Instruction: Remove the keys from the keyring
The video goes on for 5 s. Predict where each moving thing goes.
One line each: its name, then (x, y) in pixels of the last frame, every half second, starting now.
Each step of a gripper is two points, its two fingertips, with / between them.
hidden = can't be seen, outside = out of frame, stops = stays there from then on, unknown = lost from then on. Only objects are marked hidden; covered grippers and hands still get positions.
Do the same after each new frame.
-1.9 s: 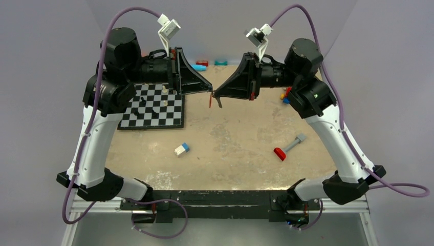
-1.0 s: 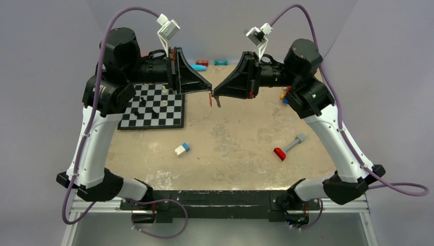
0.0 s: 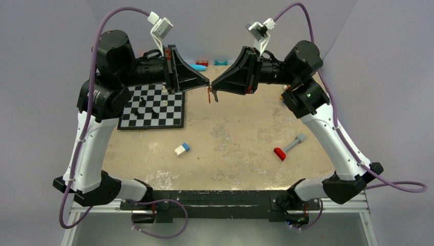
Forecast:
red key tag: (209, 95) (208, 94) (207, 90) (207, 87) (206, 83) (205, 76) (206, 72) (209, 80) (213, 92) stops
silver key with ring: (215, 94) (213, 93) (213, 90) (213, 89) (212, 83) (211, 77) (211, 75) (214, 81) (219, 92) stops
robot's left gripper: (209, 81)/(209, 81) (209, 79)/(209, 79) (209, 75)/(209, 75) (208, 74)/(208, 74) (204, 65)/(204, 65) (203, 61)/(203, 61) (200, 60)/(200, 61) (187, 57)/(192, 62) (214, 77)/(215, 80) (213, 85)/(213, 86) (211, 84)/(212, 89)
robot's right gripper: (213, 86)/(212, 84) (212, 86)/(212, 83) (210, 84)/(209, 82) (209, 82)/(209, 82) (208, 72)/(208, 72) (208, 68)/(208, 68) (208, 63)/(208, 63) (212, 72)/(212, 72) (215, 85)/(215, 85) stops

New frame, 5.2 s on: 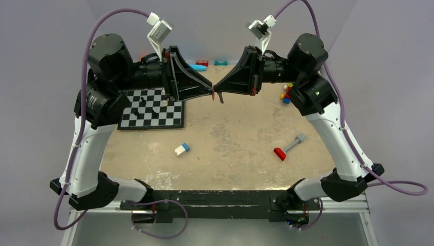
red key tag: (213, 94) (212, 94) (212, 94) (212, 94) (210, 86) (210, 82) (208, 75) (207, 74) (205, 74) (206, 73) (209, 77)
silver key with ring: (220, 95) (219, 94) (219, 94) (219, 93) (216, 87) (215, 81) (214, 75) stops
robot's left gripper: (211, 83)/(213, 89) (208, 73)/(211, 78) (215, 80)/(216, 81) (215, 79)/(215, 79) (211, 71)/(211, 71) (210, 63)/(210, 63) (208, 58)/(208, 58) (207, 57)/(207, 57) (205, 57)/(205, 57) (206, 56)/(206, 56) (208, 61)/(208, 61)
robot's right gripper: (215, 87)/(215, 87) (215, 87)/(215, 87) (214, 86)/(214, 86) (214, 87)/(214, 87) (211, 79)/(211, 79) (211, 73)/(211, 73) (212, 77)/(211, 71) (211, 73)/(210, 70) stops

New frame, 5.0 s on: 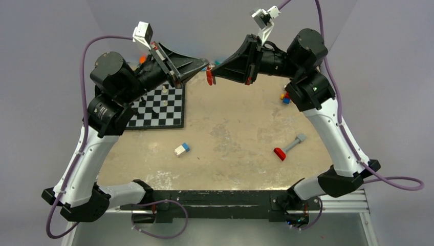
silver key with ring: (214, 75) (215, 75) (216, 75) (216, 75) (216, 75) (217, 77) (219, 87) (218, 86) (214, 79) (212, 76) (211, 76)
robot's left gripper: (208, 61)/(208, 61) (209, 62)/(209, 62) (210, 63)/(210, 63) (211, 64)/(211, 64) (211, 76)/(211, 76) (206, 70)/(206, 68) (195, 55)/(195, 53) (204, 48)/(199, 57) (207, 53)/(201, 62) (207, 60)/(201, 68) (208, 63)/(204, 70)
robot's right gripper: (212, 71)/(212, 71) (214, 72)/(214, 72) (214, 72)/(214, 72) (215, 72)/(215, 72) (215, 70)/(215, 70) (215, 71)/(215, 71) (218, 85)/(218, 85) (217, 84)/(217, 84) (212, 76)/(212, 76) stops

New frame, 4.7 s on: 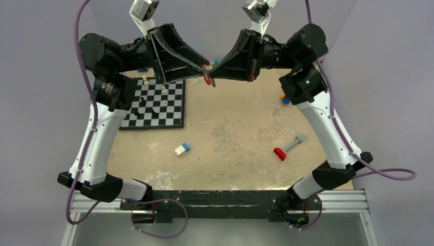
red key tag: (207, 77) (203, 76) (202, 79) (201, 81) (199, 78) (200, 80) (199, 80) (198, 80) (198, 82) (198, 86) (197, 87)
silver key with ring: (212, 76) (211, 77) (210, 77) (210, 78) (211, 77) (211, 77) (210, 76) (208, 79) (207, 82) (206, 86) (206, 87)
robot's left gripper: (208, 62)/(203, 70) (208, 64)/(204, 70) (207, 67)/(205, 69) (206, 67)/(205, 70) (206, 67)/(205, 68) (205, 66)/(204, 68) (204, 65)/(203, 66) (204, 68)/(204, 69) (204, 72)/(204, 73) (203, 76)/(203, 77) (202, 78)/(202, 79)
robot's right gripper: (210, 74)/(210, 74) (209, 74)/(209, 74) (208, 74)/(208, 74) (208, 75)/(208, 75) (209, 74)/(209, 74) (209, 73)/(209, 73) (207, 72)/(207, 72) (206, 75)/(206, 75) (204, 79)/(204, 79) (204, 82)/(204, 82) (204, 84)/(204, 84)

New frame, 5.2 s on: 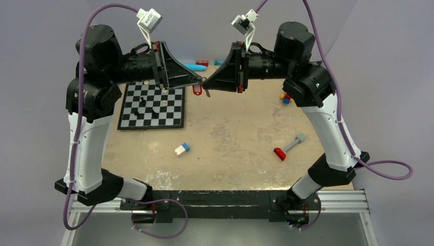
red key tag: (197, 88) (196, 88) (195, 89) (195, 88) (195, 88) (195, 89) (193, 92) (194, 102) (203, 129) (207, 139) (207, 143)
silver key with ring: (206, 88) (206, 88) (204, 88) (204, 88) (204, 87) (205, 88) (217, 93) (229, 106) (229, 133) (228, 139) (231, 150)
robot's left gripper: (201, 78)/(202, 79) (201, 79)/(202, 79) (199, 78)/(201, 77) (199, 78)/(201, 77) (198, 78)/(200, 76) (197, 79)/(199, 77) (195, 79)/(197, 77) (194, 99)/(197, 98) (204, 127)/(206, 126) (205, 137)/(211, 135) (203, 133)/(214, 131)
robot's right gripper: (204, 84)/(204, 84) (202, 85)/(202, 85) (201, 85)/(201, 85) (201, 85)/(201, 85) (201, 84)/(201, 84) (202, 85)/(202, 85) (208, 87)/(208, 87) (225, 105)/(225, 105) (227, 130)/(227, 130) (226, 135)/(226, 135) (225, 138)/(238, 137)

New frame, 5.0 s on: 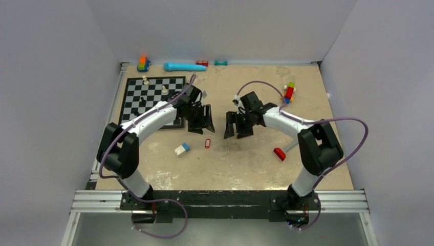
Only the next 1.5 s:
robot's left gripper: (203, 133)/(214, 131) (189, 121)/(207, 119) (160, 111)/(181, 112) (146, 119)/(168, 118)
robot's right gripper: (225, 138)/(237, 137) (229, 122)/(243, 121) (245, 101)/(263, 98) (249, 107)/(268, 104)

